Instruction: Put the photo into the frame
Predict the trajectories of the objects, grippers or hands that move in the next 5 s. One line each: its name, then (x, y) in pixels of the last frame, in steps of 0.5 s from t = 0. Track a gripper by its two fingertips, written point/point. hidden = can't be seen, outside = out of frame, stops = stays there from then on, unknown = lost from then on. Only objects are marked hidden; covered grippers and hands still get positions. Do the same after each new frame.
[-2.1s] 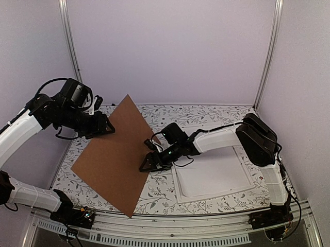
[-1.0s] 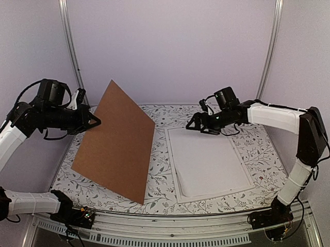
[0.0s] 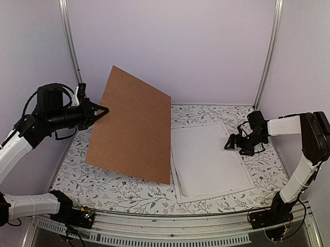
brown backing board: (137, 121) (142, 127) (152, 134) (166, 141) (173, 142) (174, 145) (174, 147) (175, 150) (176, 151) (176, 152) (177, 154)
white picture frame: (204, 158) (187, 161) (176, 162) stops
robot's left gripper: (108, 110)/(108, 110) (110, 117)/(110, 117) (123, 128)/(123, 128) (141, 133)/(141, 133) (147, 134)/(147, 134) (149, 138)/(149, 138) (151, 141)/(151, 141) (151, 142)/(151, 142) (153, 143)/(153, 143) (153, 145)/(155, 143) (152, 151)/(160, 144)
robot's right gripper: (225, 149)/(239, 154) (205, 157)/(219, 160) (202, 147)/(217, 152) (213, 144)/(227, 149) (214, 145)/(229, 149) (215, 145)/(230, 149) (215, 146)/(230, 150) stops

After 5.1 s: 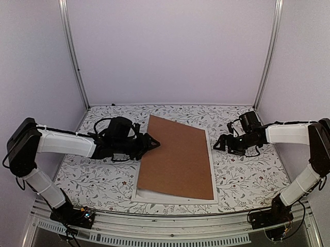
brown backing board: (177, 154) (176, 157) (176, 159) stops
robot's left gripper: (152, 152)/(160, 145) (147, 160)/(157, 154) (143, 163)/(154, 158) (141, 162)/(153, 157) (138, 160)/(150, 156) (131, 164)/(143, 162) (135, 184)/(147, 182) (134, 192)/(146, 192) (135, 193)/(148, 193) (136, 193)/(149, 194) (137, 193)/(150, 195)
robot's right gripper: (214, 148)/(228, 152) (214, 148)/(227, 152) (213, 149)/(227, 153) (213, 149)/(227, 154) (210, 154)/(224, 156) (206, 180)/(223, 178) (207, 186)/(225, 183) (208, 186)/(227, 184) (208, 186)/(226, 184) (208, 189)/(226, 188) (205, 189)/(223, 188)

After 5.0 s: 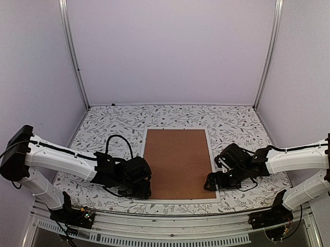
robot's left gripper: (137, 193)/(150, 195) (140, 194)/(152, 195) (136, 192)/(150, 194) (134, 187)/(150, 189) (131, 187)/(148, 189) stops
robot's right gripper: (204, 189)/(222, 188) (200, 187)/(217, 187) (202, 189)/(220, 187) (206, 196)/(224, 192) (206, 203)/(224, 197) (203, 200)/(221, 195) (202, 200)/(220, 194) stops

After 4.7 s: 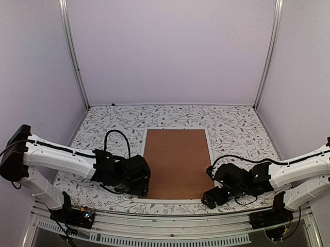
robot's left gripper: (130, 188)/(148, 190) (130, 188)/(147, 190) (130, 190)/(148, 192) (128, 184)/(145, 186) (125, 158)/(141, 158) (133, 156)/(146, 157) (134, 156)/(145, 155) (131, 149)/(142, 148) (131, 144)/(142, 143) (132, 140)/(141, 139) (134, 142)/(144, 140)
robot's right gripper: (202, 202)/(219, 193) (201, 200)/(218, 192) (200, 198)/(217, 191) (200, 190)/(219, 186) (205, 162)/(223, 162) (205, 159)/(219, 158) (205, 156)/(217, 156) (203, 151)/(211, 151) (207, 151)/(209, 151) (210, 154)/(212, 154) (210, 155)/(212, 155)

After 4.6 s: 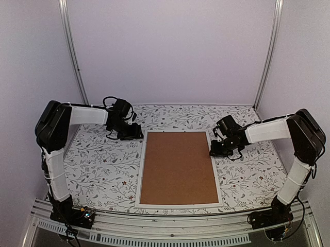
robot's left gripper: (133, 139)/(143, 137) (135, 142)/(145, 141) (135, 142)/(145, 141) (134, 142)/(145, 142) (135, 142)/(146, 143) (136, 142)/(147, 143) (136, 140)/(148, 143) (140, 140)/(153, 143) (132, 152)/(145, 154) (128, 160)/(141, 161) (127, 159)/(140, 160)

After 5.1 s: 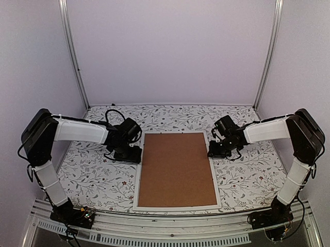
robot's left gripper: (127, 159)/(140, 161) (128, 160)/(141, 161) (133, 157)/(146, 159) (135, 158)/(148, 161) (128, 157)/(141, 159) (127, 159)/(140, 161) (128, 159)/(140, 161) (130, 160)/(142, 162) (129, 159)/(142, 161) (124, 164)/(137, 165) (124, 176)/(137, 177)

